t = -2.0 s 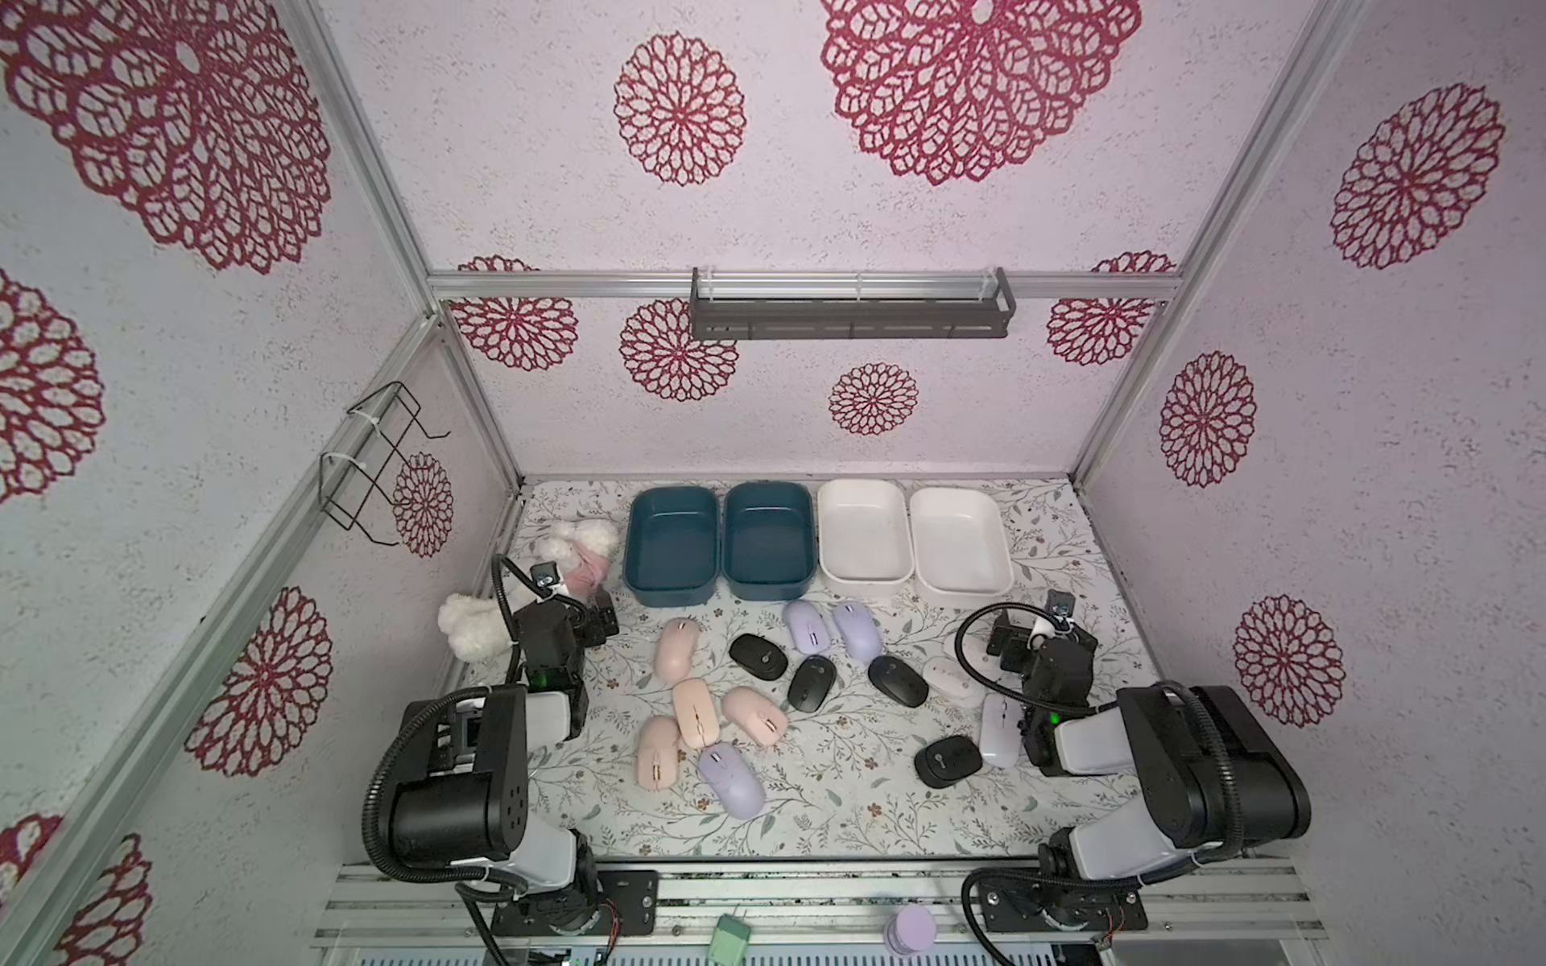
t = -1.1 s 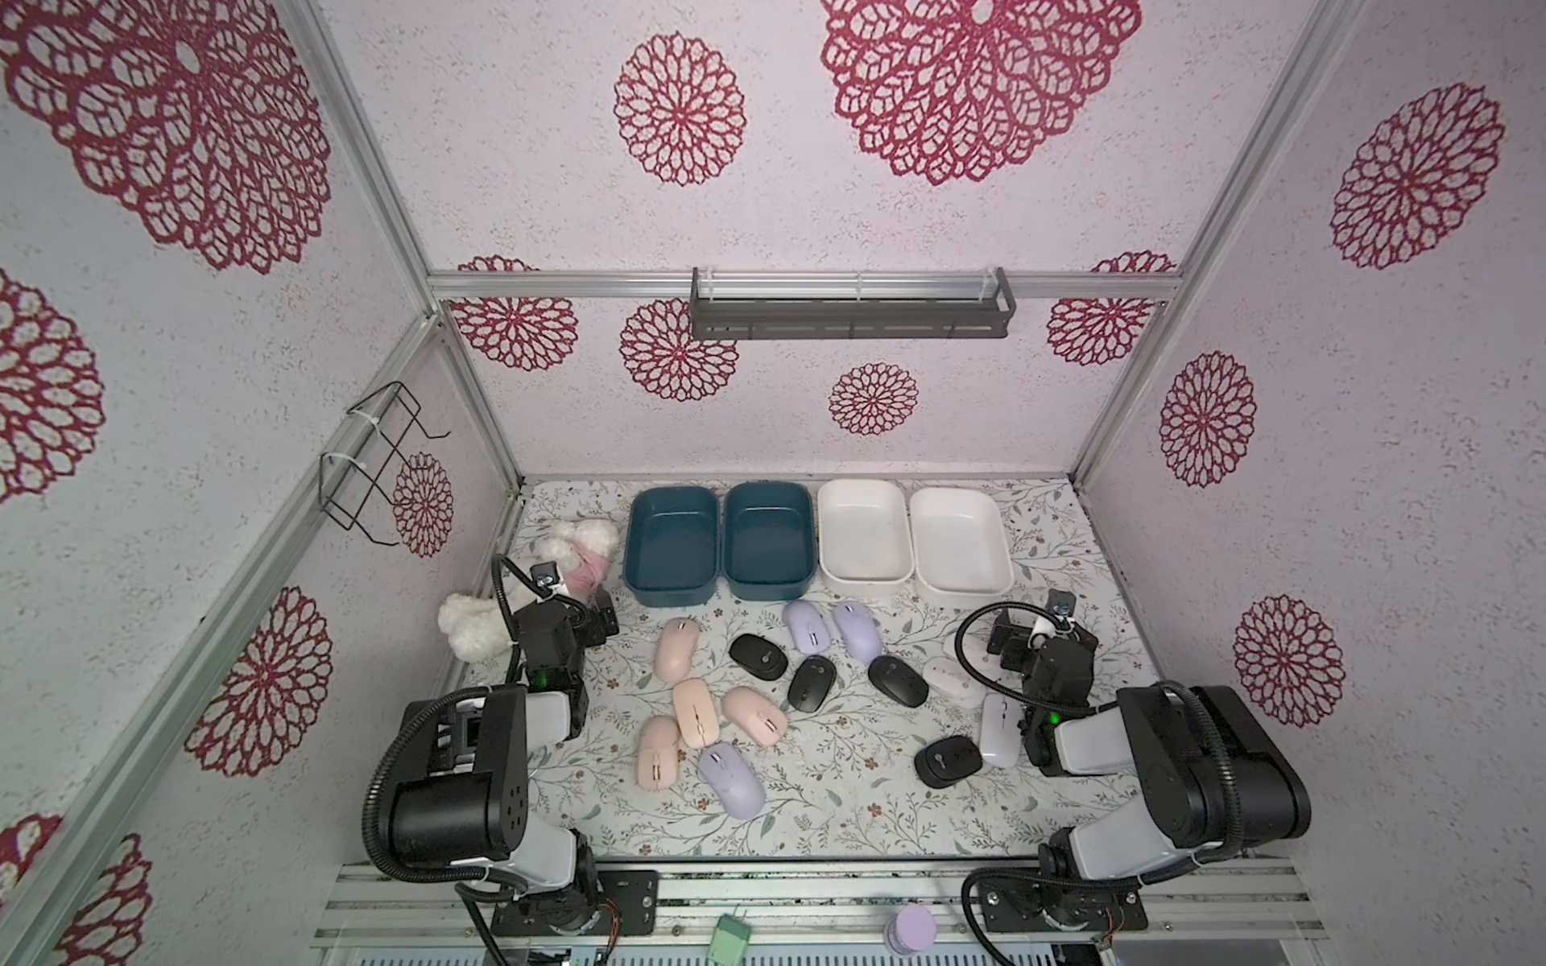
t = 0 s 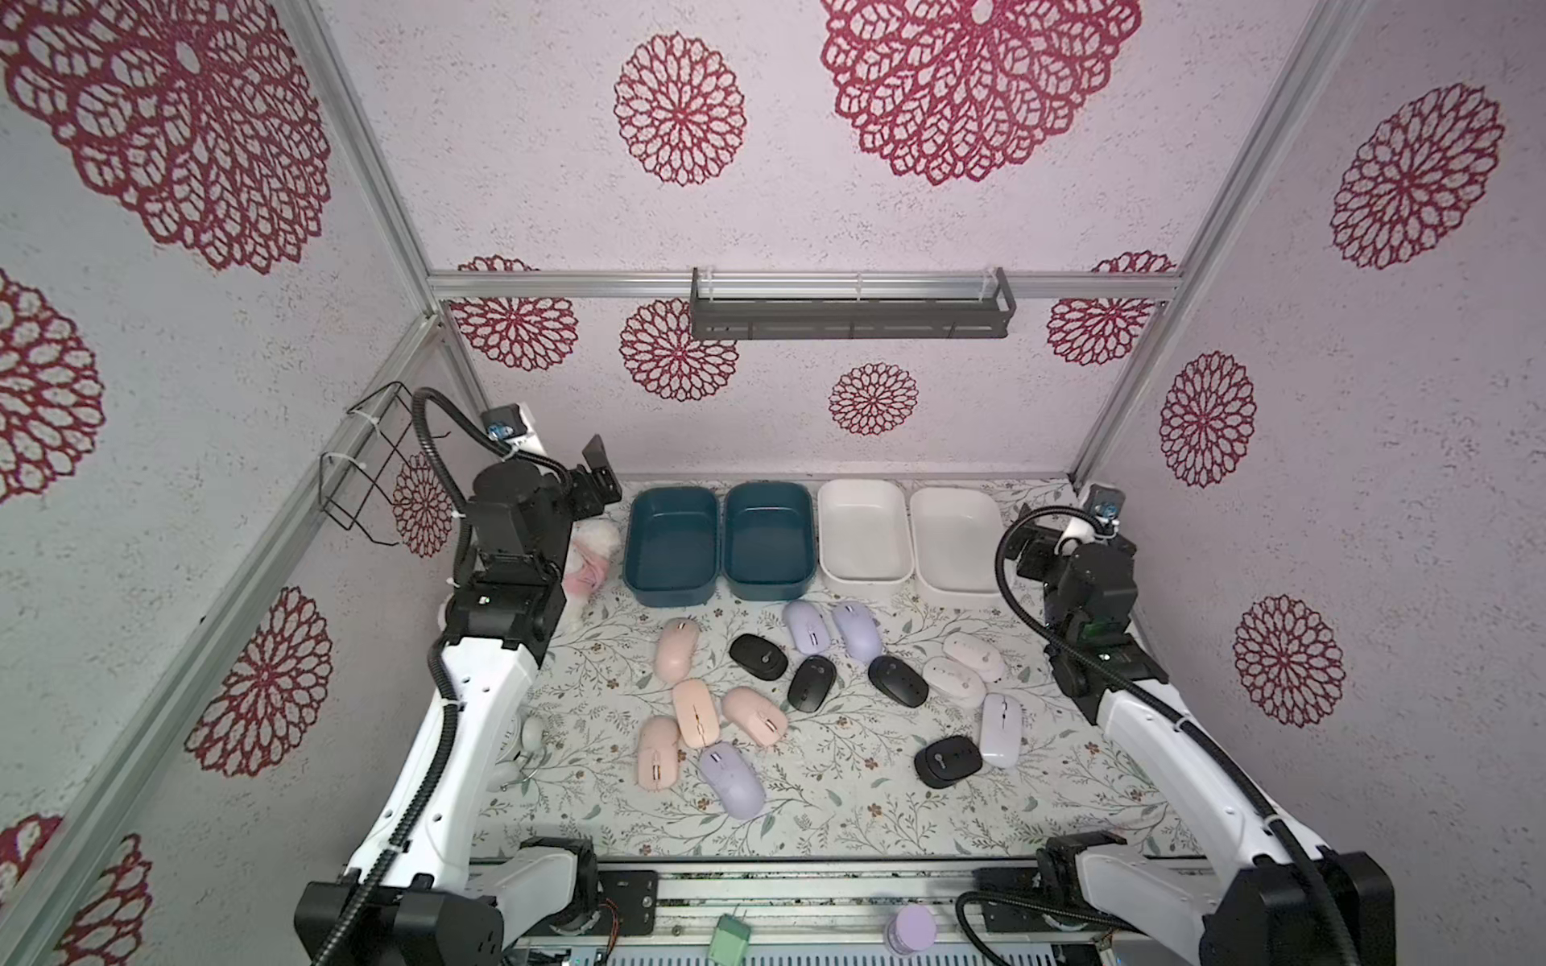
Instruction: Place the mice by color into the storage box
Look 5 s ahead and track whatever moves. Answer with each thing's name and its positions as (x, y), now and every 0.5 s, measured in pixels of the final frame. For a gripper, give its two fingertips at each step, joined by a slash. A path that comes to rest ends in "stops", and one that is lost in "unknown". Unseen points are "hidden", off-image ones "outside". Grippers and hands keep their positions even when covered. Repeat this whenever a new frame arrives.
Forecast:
white mouse: (974, 654) (974, 654) (974, 654) (974, 654) (987, 659) (1004, 665) stops
robot's left gripper: (526, 460)/(600, 442) (596, 471)/(651, 444) (757, 562)/(801, 549) stops
robot's right gripper: (1029, 510)/(1099, 529) (999, 548)/(1037, 559) (925, 623)/(976, 620) (954, 630)/(1011, 633) (948, 644)/(1006, 646) (976, 639)/(1034, 649) (987, 653)/(1038, 670) (985, 660)/(1025, 673) (981, 665)/(1022, 678) (991, 631)/(1032, 644) (983, 666)/(1021, 678)

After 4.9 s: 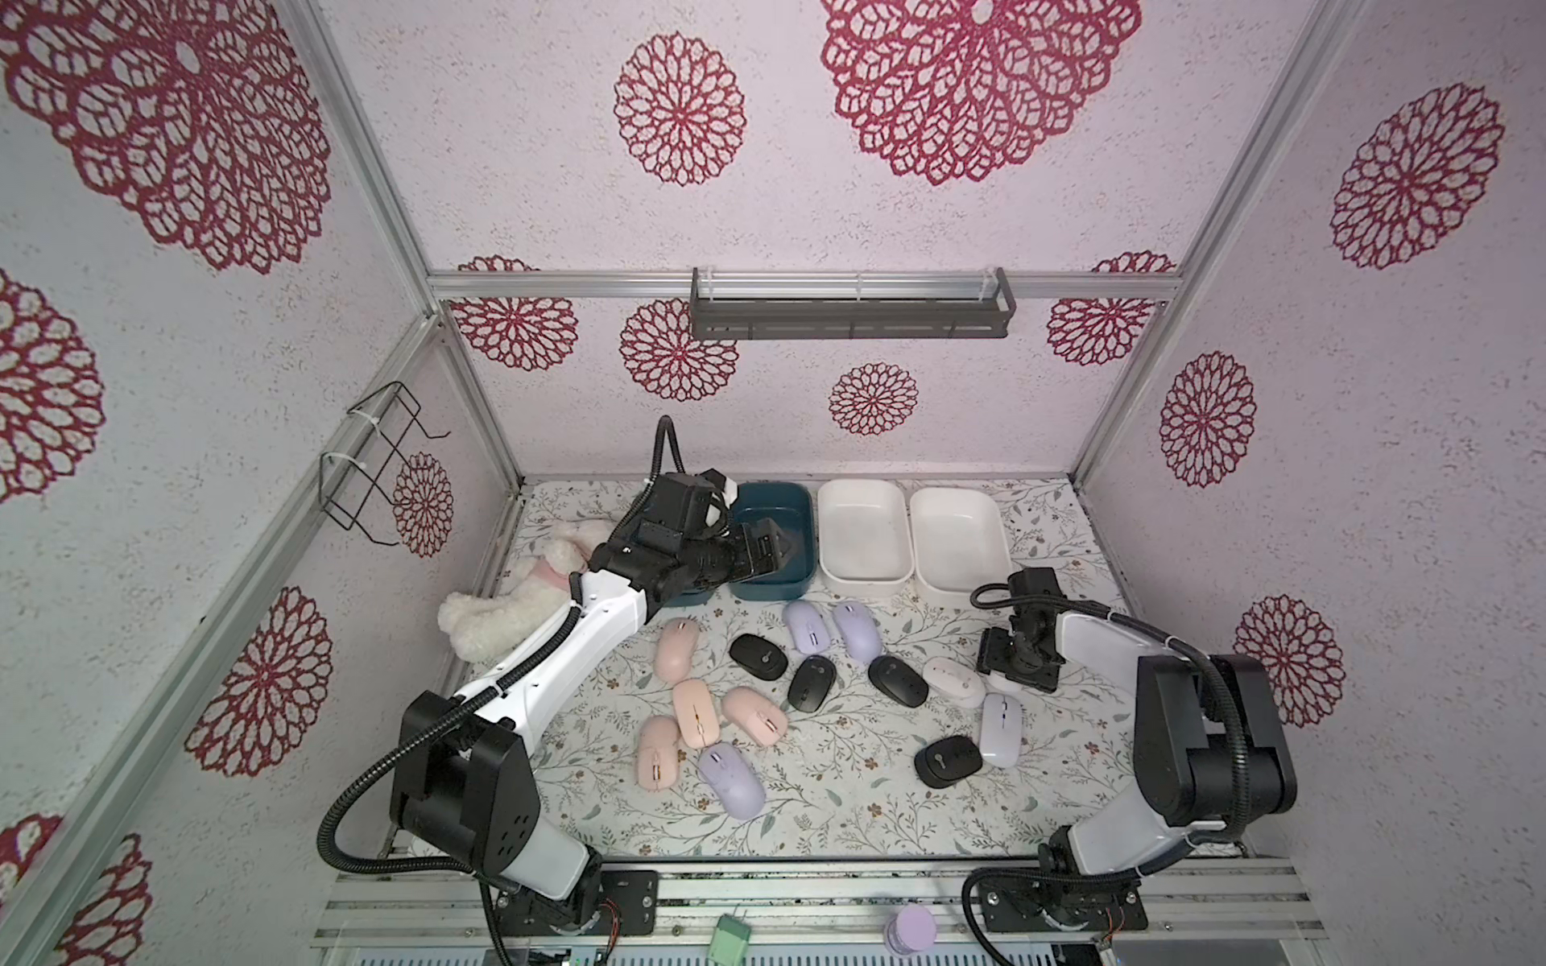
white mouse: (1010, 669) (1010, 667) hidden hidden hidden hidden hidden (932, 526) stops
robot's left gripper: (747, 563)/(796, 547) (746, 563)/(796, 547) (738, 562)/(789, 547) (733, 560)/(783, 544) (736, 561)/(786, 544) (742, 571)/(790, 553) (744, 573)/(792, 554) (785, 598)/(835, 584) stops
robot's right gripper: (983, 665)/(1024, 678) (987, 661)/(1022, 672) (995, 574)/(1030, 585) (947, 541)/(978, 546) (928, 524)/(957, 527) (916, 527)/(950, 528) (926, 507)/(963, 508) (943, 629)/(990, 632) (941, 689)/(996, 685) (960, 667)/(1010, 671) (960, 670)/(999, 677)

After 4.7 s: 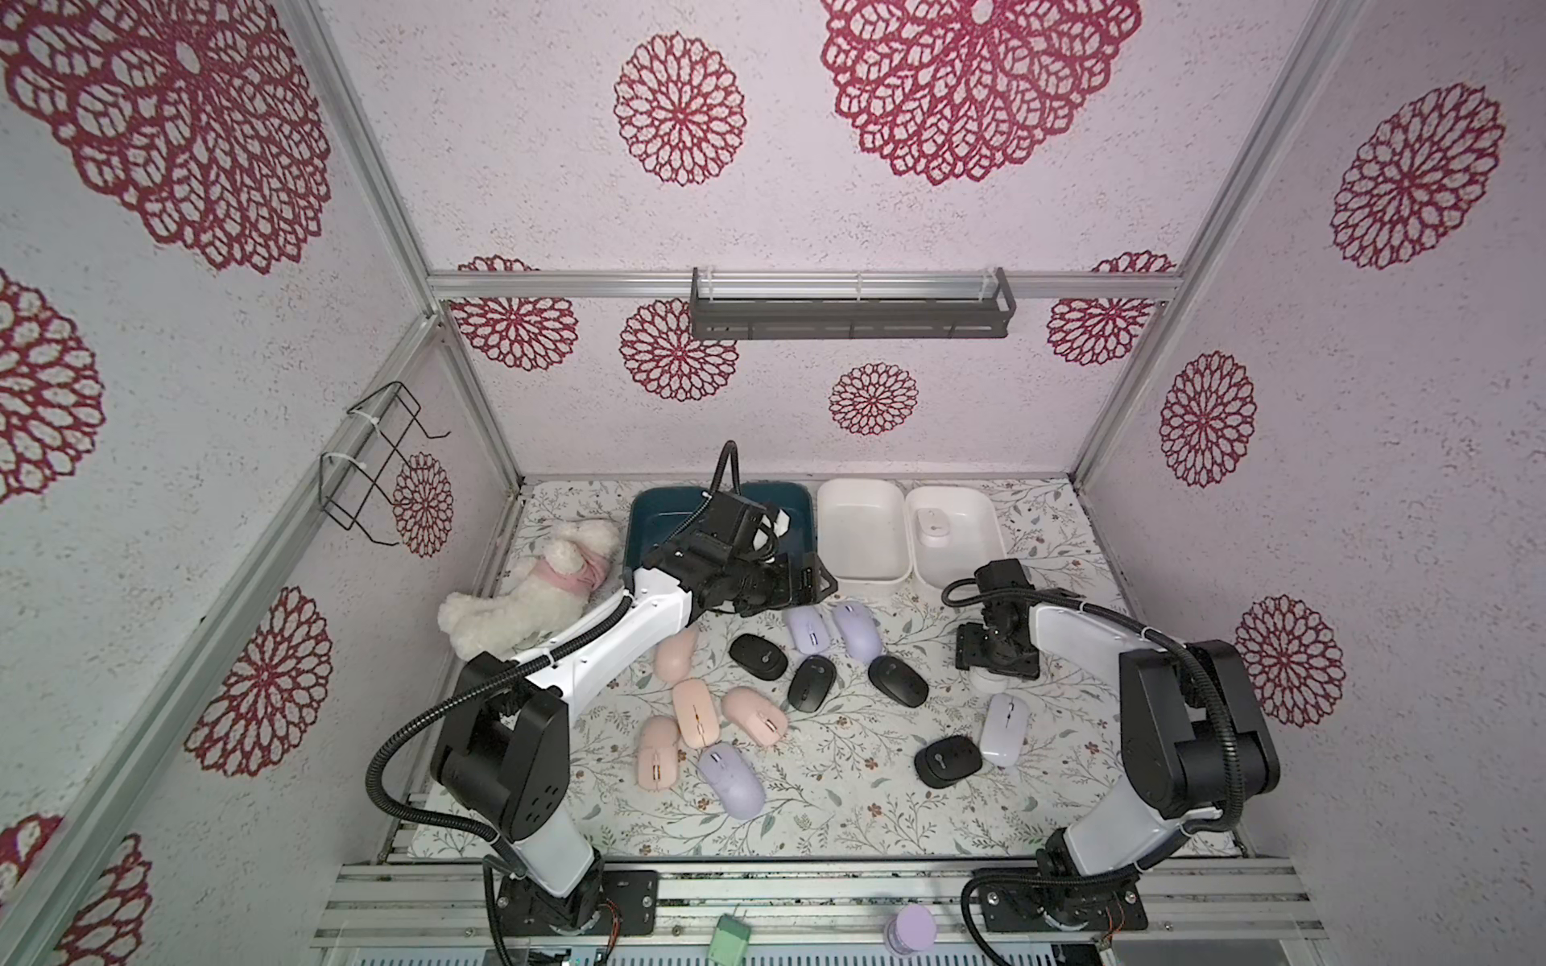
robot's left gripper: (787, 598)/(838, 588) (786, 600)/(837, 589) (786, 599)/(837, 588) (784, 598)/(836, 588) (761, 577)/(813, 564) (753, 569)/(805, 556) (750, 567)/(801, 553) (756, 573)/(806, 557) stops
robot's right gripper: (963, 660)/(1008, 667) (961, 668)/(998, 676) (961, 664)/(995, 671) (963, 644)/(998, 650) (968, 565)/(1004, 568) (963, 533)/(996, 531) (965, 519)/(996, 517) (958, 522)/(989, 521) (955, 519)/(987, 517) (951, 519)/(987, 517) (969, 511)/(1009, 516)

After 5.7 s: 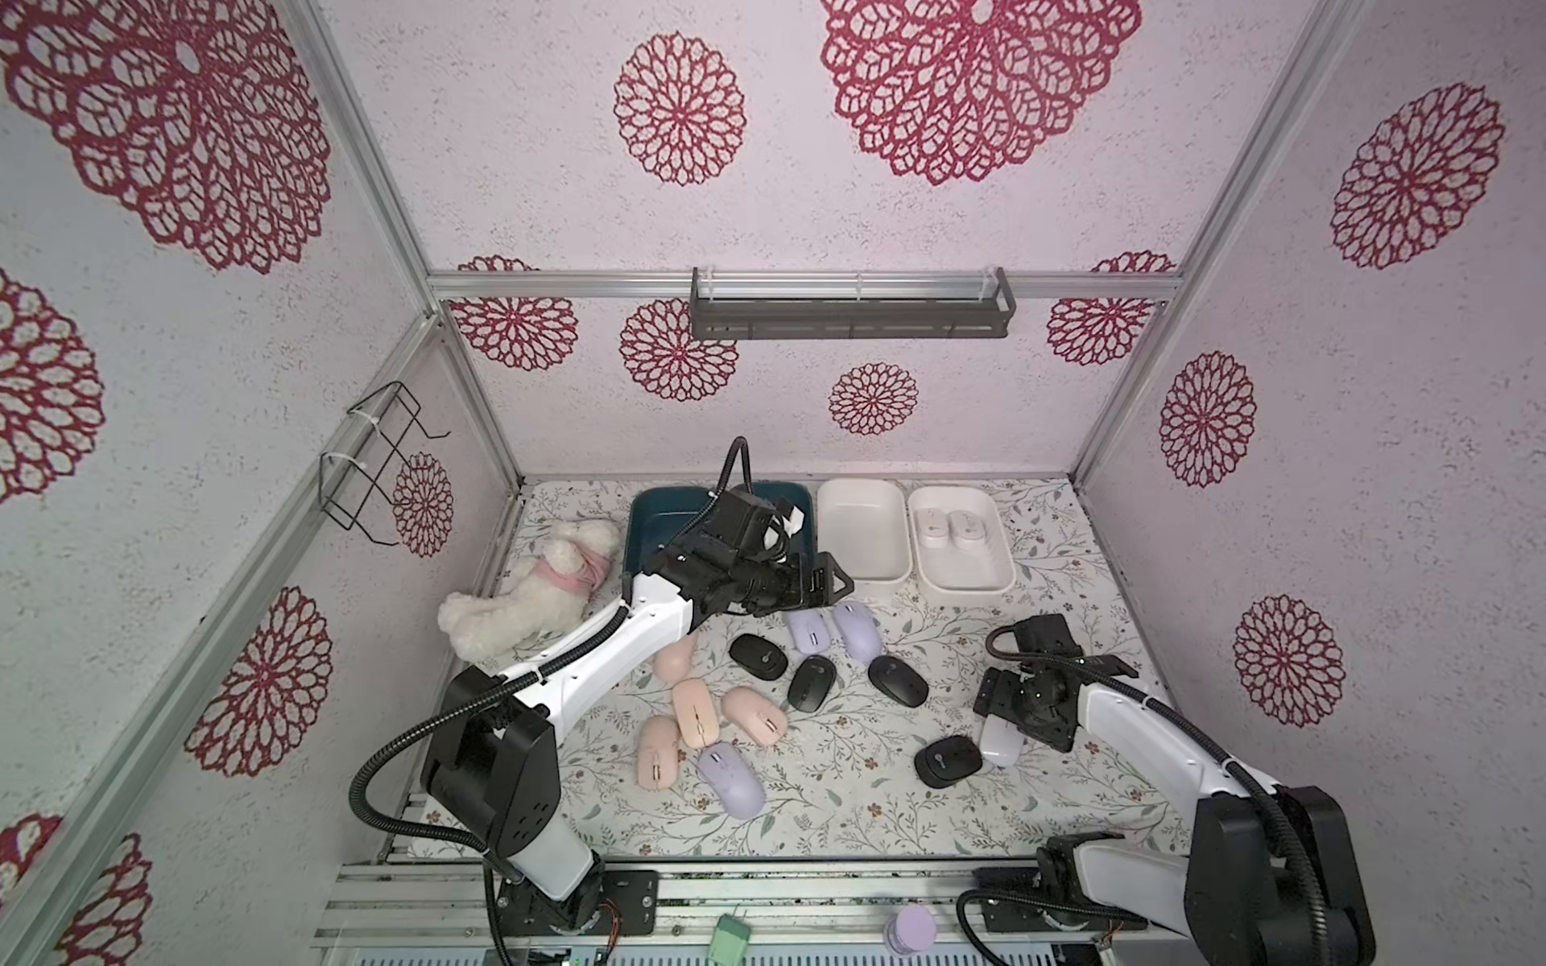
white mouse: (1002, 729) (1002, 734) (1002, 717) (1002, 639) (981, 593) (958, 563) stops
robot's left gripper: (802, 597)/(853, 587) (800, 600)/(851, 591) (797, 600)/(849, 592) (786, 594)/(839, 585) (764, 581)/(815, 568) stops
robot's right gripper: (982, 704)/(1035, 729) (979, 715)/(1018, 733) (983, 697)/(1018, 711) (987, 624)/(1021, 635) (962, 533)/(994, 539) (936, 544)/(966, 548) (925, 550)/(955, 552) stops

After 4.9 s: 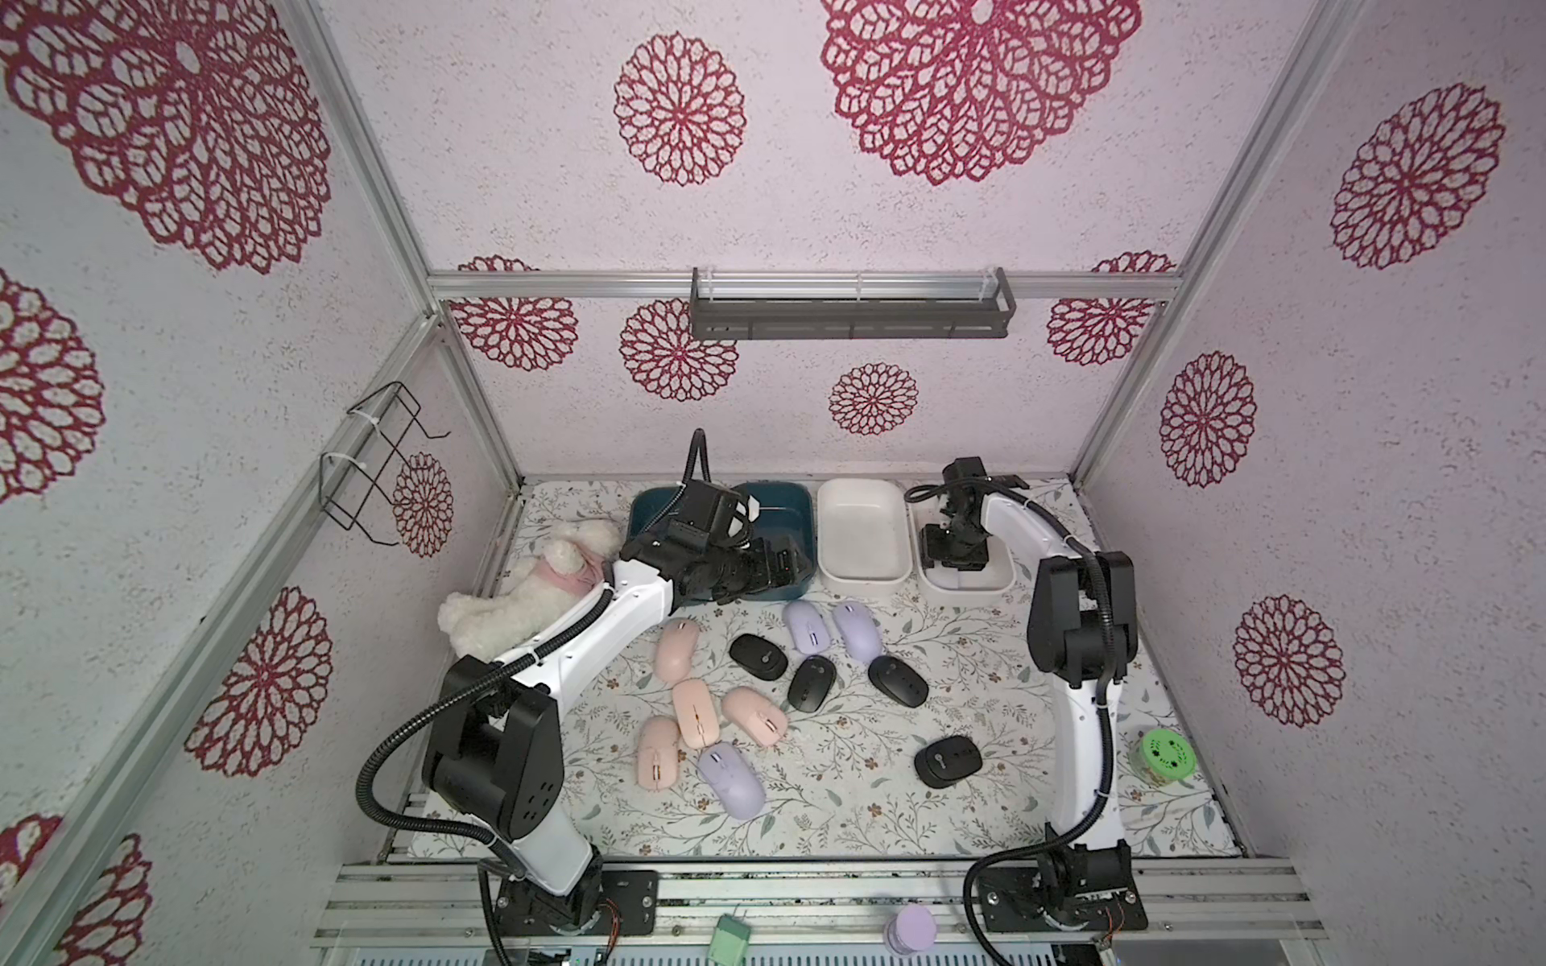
purple mouse: (858, 630) (858, 630) (858, 630) (858, 630) (858, 630) (858, 630) (860, 633) (862, 635) (863, 617) (864, 587) (865, 557)
robot's left gripper: (761, 583)/(811, 568) (761, 583)/(811, 568) (761, 582)/(811, 567) (761, 582)/(812, 567) (761, 581)/(812, 567) (744, 566)/(797, 551) (676, 553)/(725, 523) (689, 556)/(735, 525) (691, 555)/(737, 525) (675, 548)/(721, 516) (674, 546)/(719, 515)
robot's right gripper: (922, 561)/(952, 563) (921, 560)/(957, 564) (926, 542)/(952, 544) (919, 563)/(939, 563) (928, 555)/(949, 556) (868, 560)/(900, 557) (848, 621)/(886, 612) (845, 629)/(873, 622) (844, 622)/(873, 614) (839, 597)/(870, 591) (844, 535)/(874, 533)

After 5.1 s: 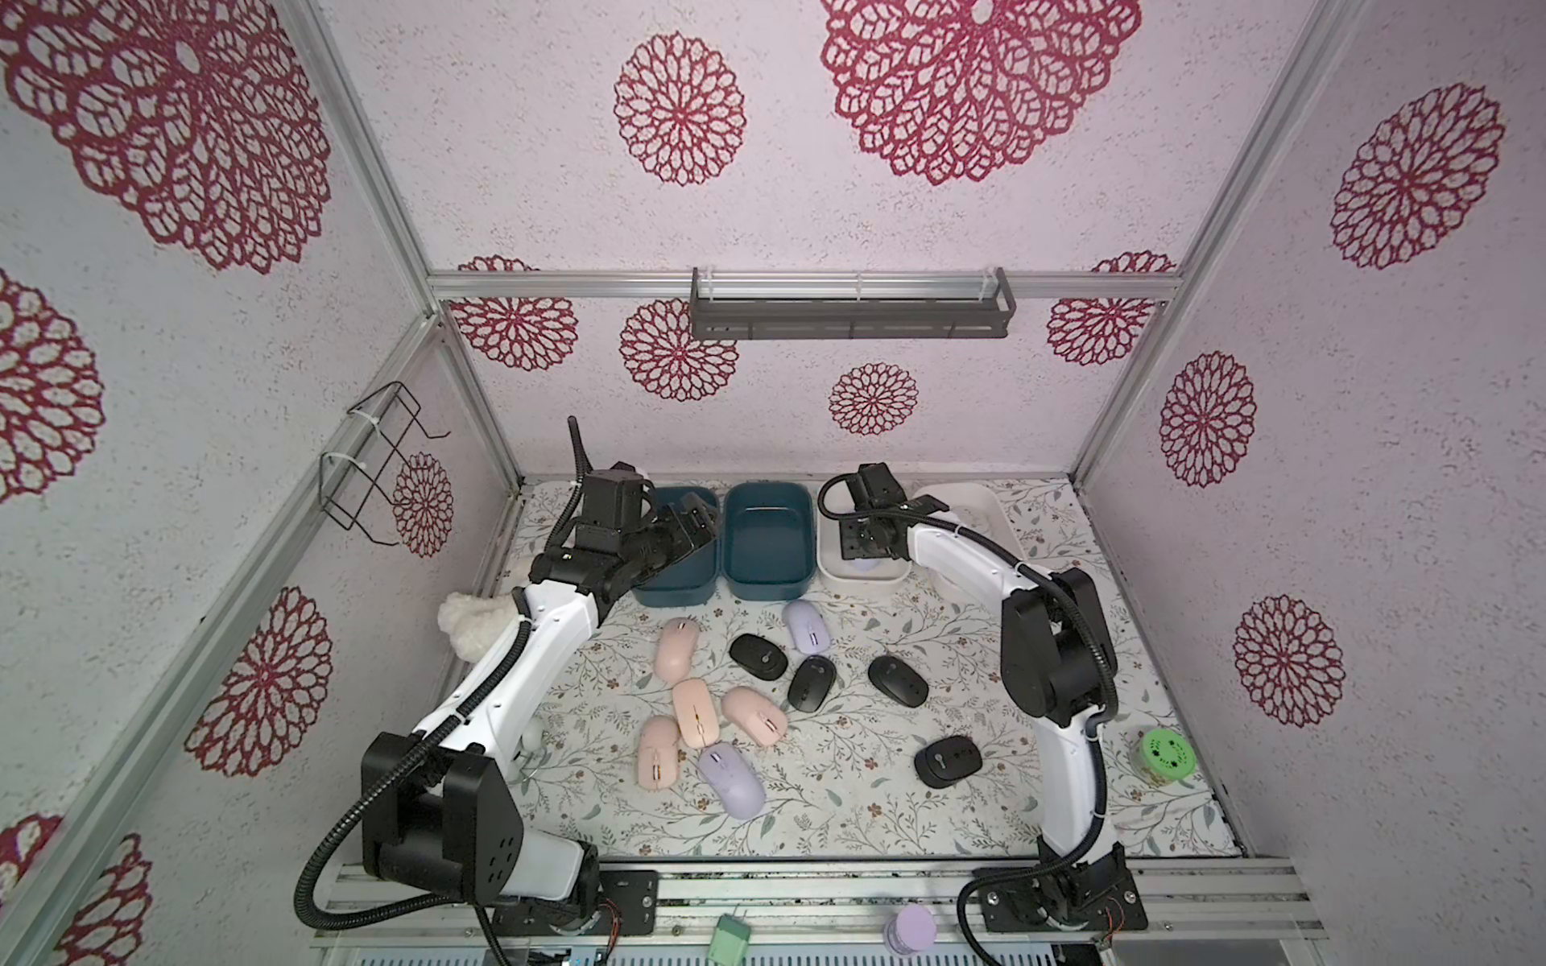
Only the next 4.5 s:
robot's right gripper: (847, 537)/(876, 536) (840, 527)/(868, 528) (830, 508)/(857, 510) (827, 510)/(860, 513) (823, 497)/(860, 497) (823, 556)/(849, 552) (819, 558)/(844, 554) (809, 558)/(836, 551) (813, 565)/(837, 560) (814, 574)/(834, 567)

